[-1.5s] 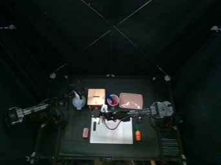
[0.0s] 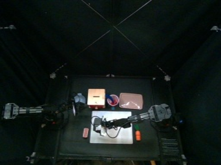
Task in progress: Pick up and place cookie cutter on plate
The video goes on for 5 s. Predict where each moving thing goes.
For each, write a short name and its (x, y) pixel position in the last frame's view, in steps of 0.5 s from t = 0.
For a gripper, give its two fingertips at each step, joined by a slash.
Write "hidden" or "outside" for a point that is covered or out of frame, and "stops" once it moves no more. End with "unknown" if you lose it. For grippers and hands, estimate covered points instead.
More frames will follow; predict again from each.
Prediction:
right gripper: (96, 132)/(96, 129) (90, 136)/(90, 132) (86, 137)/(86, 133) (85, 137)/(85, 134) (85, 137)/(85, 134) (87, 135)/(87, 132) (96, 132)/(97, 129) (108, 128)/(109, 126) (120, 125)/(122, 122) (131, 124)/(134, 118) (135, 122)/(139, 116)

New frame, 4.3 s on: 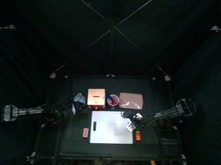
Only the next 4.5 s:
dark cookie cutter: (139, 119) (139, 119) (139, 119) (139, 118) (137, 117) (137, 117) (136, 112) (135, 106) (133, 102) (132, 102)
right gripper: (129, 124)/(132, 119) (134, 123)/(137, 117) (137, 122)/(141, 116) (136, 121)/(140, 115) (136, 119)/(138, 116) (136, 119)/(137, 117) (135, 114)/(136, 112) (133, 108)/(134, 106) (132, 104)/(133, 102) (131, 104)/(132, 102)

